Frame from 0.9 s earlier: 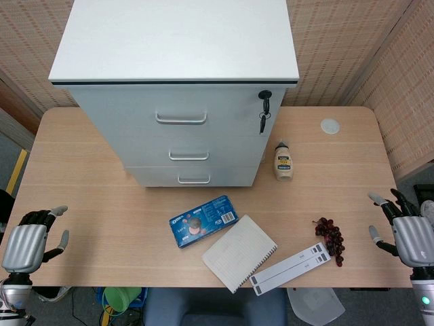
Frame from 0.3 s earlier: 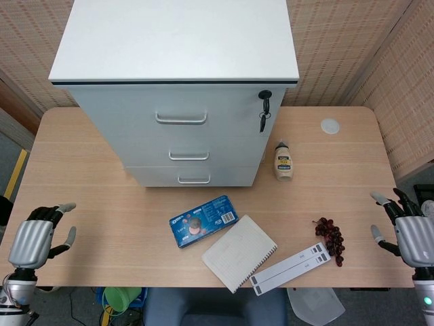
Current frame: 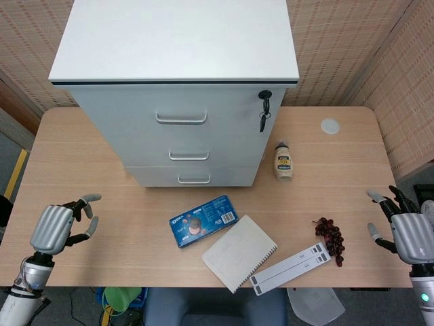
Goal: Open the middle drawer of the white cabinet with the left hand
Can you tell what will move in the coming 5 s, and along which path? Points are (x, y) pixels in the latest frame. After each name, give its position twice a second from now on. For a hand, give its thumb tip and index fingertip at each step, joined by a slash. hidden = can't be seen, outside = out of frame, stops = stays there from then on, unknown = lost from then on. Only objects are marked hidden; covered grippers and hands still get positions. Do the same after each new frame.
white cabinet drawer with handle: (188, 151) (188, 151) (188, 151) (188, 151) (188, 151) (187, 156) (187, 161) (186, 165) (186, 171) (186, 176) (186, 177)
left robot hand: (96, 217)/(101, 196) (136, 199)/(153, 181) (158, 183)/(175, 162) (169, 174)/(186, 156) (171, 172)/(187, 156) (167, 180)/(184, 165) (164, 190)/(183, 175) (164, 199)/(183, 184) (164, 211)/(183, 197) (162, 220)/(182, 205) (150, 220)/(167, 208)
right robot hand: (370, 223)/(366, 192) (370, 224)/(368, 192) (374, 226)/(371, 194) (378, 227)/(376, 195) (378, 226)/(377, 194) (376, 226)/(374, 194) stops

